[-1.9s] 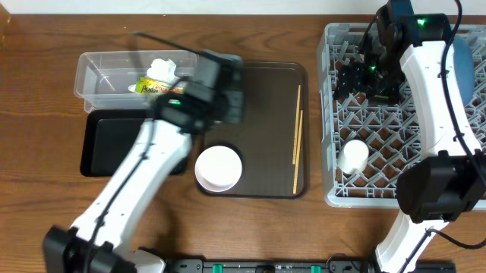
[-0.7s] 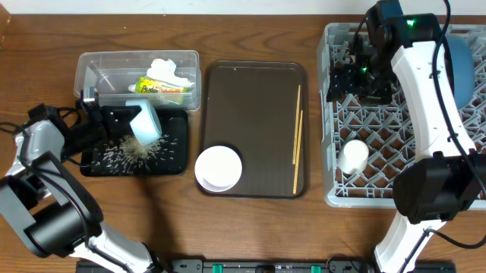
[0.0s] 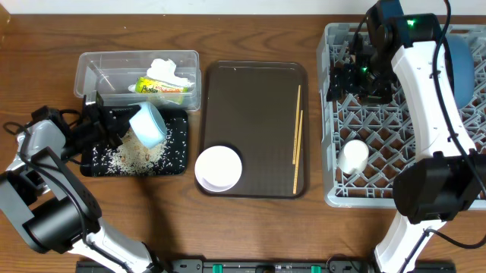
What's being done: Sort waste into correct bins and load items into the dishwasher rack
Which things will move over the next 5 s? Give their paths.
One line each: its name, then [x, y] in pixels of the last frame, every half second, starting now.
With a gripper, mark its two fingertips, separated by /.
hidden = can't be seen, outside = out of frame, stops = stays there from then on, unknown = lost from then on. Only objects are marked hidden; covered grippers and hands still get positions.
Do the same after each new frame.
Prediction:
light blue bowl: [148, 124] [150, 127] [148, 125] [186, 124] [234, 123] [253, 121] [253, 120] [253, 120] [256, 118] [281, 99] [359, 42]
robot's left gripper: [141, 110]/[141, 109] [141, 110]/[141, 109] [141, 108]/[141, 108] [187, 80]/[188, 79] [250, 111]/[252, 112] [259, 116]/[261, 117] [218, 92]/[233, 93] [161, 97]/[178, 91] [157, 97]/[177, 90] [151, 99]/[182, 88] [151, 99]/[182, 88]
robot's right gripper: [328, 98]/[360, 102] [328, 98]/[360, 102] [328, 98]/[360, 102] [328, 97]/[360, 100] [328, 97]/[360, 100] [321, 99]/[353, 101] [301, 88]/[329, 89] [266, 105]/[281, 105] [274, 117]/[274, 117] [299, 97]/[299, 97] [424, 42]/[424, 42]

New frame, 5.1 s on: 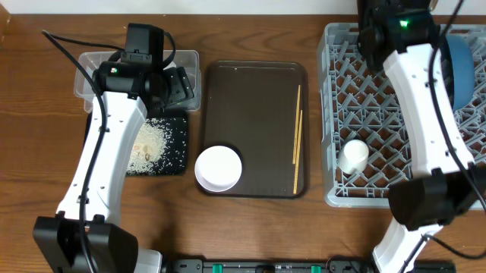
light blue bowl: hidden [406, 41] [400, 43] [386, 50] [371, 61] [364, 68] [363, 70] stops
robot's right gripper: [432, 38]/[432, 38] [423, 36]/[423, 36] [412, 34]/[412, 34] [399, 40]/[399, 40] [363, 55]/[386, 36] [331, 56]/[360, 37] [269, 79]/[301, 65] [235, 137]/[251, 133] [238, 156]/[244, 155] [235, 138]/[253, 134] [232, 168]/[244, 163]

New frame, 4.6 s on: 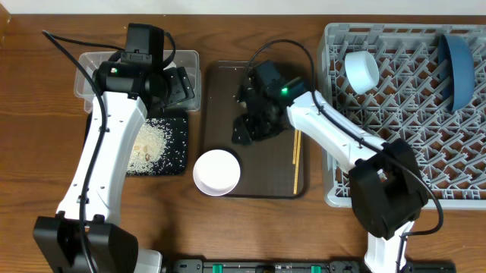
pale pink bowl: [216, 172] [221, 170] [242, 153] [326, 79] [396, 87] [414, 93] [405, 100] [405, 100] [406, 102] [396, 111] [386, 121]
robot's right gripper: [233, 141]/[249, 137] [237, 168]/[244, 166] [248, 156]/[248, 156] [363, 78]/[363, 78] [423, 86]/[423, 86] [422, 89]/[422, 89] [411, 91]/[411, 91] [409, 89]/[409, 89] [409, 88]/[409, 88] [386, 86]/[386, 86] [366, 95]/[374, 83]

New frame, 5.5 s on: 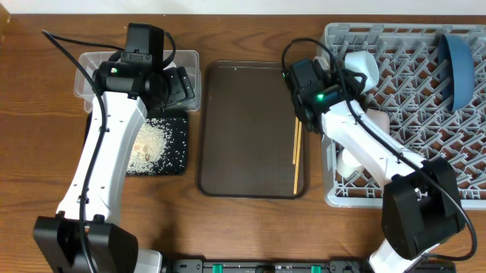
wooden chopstick: [296, 124] [296, 124] [296, 124] [296, 124] [296, 124] [296, 124] [296, 124] [292, 124] [289, 124] [301, 101] [345, 77]
robot's right gripper: [350, 88]/[362, 74] [278, 84]/[307, 56] [256, 108]/[272, 99] [279, 110]/[302, 111] [267, 114]/[299, 113] [278, 117]/[295, 117] [281, 116]/[297, 116] [283, 119]/[299, 119] [290, 120]/[290, 120] [289, 117]/[289, 117] [347, 62]/[347, 62]

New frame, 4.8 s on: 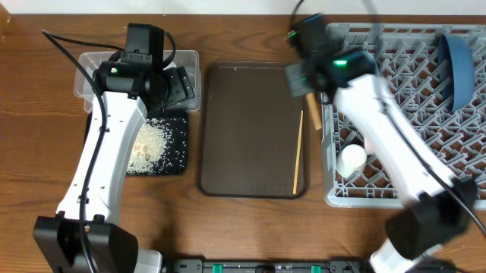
wooden chopstick: [309, 86] [387, 74] [409, 83] [396, 86] hidden [396, 86] stops
wooden chopstick: [298, 152] [298, 152] [298, 152] [298, 152] [298, 152] [298, 152] [298, 152] [298, 152] [296, 152] [289, 132] [328, 87]
robot's right gripper: [310, 72]/[310, 72] [401, 60]/[401, 60] [414, 72]/[416, 71] [398, 70]/[409, 68] [281, 89]/[317, 76] [272, 130]/[302, 126] [282, 150]/[299, 150] [290, 152]/[301, 152] [293, 154]/[297, 154] [290, 145]/[290, 145] [324, 65]/[324, 65]

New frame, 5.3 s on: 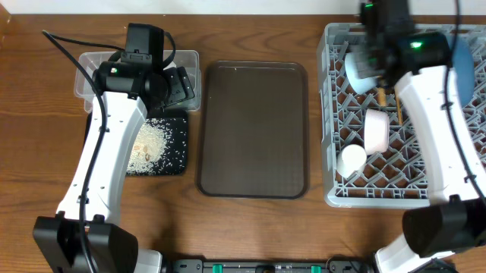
wooden chopstick: [379, 63] [407, 69] [403, 80] [395, 90] stops
robot's right gripper: [382, 56]/[382, 56] [415, 62]/[415, 62] [403, 69]/[410, 68] [392, 72]/[400, 71] [375, 77]/[424, 68] [392, 108]/[450, 97] [388, 106]/[447, 95] [342, 142]/[385, 129] [338, 158]/[378, 149] stops

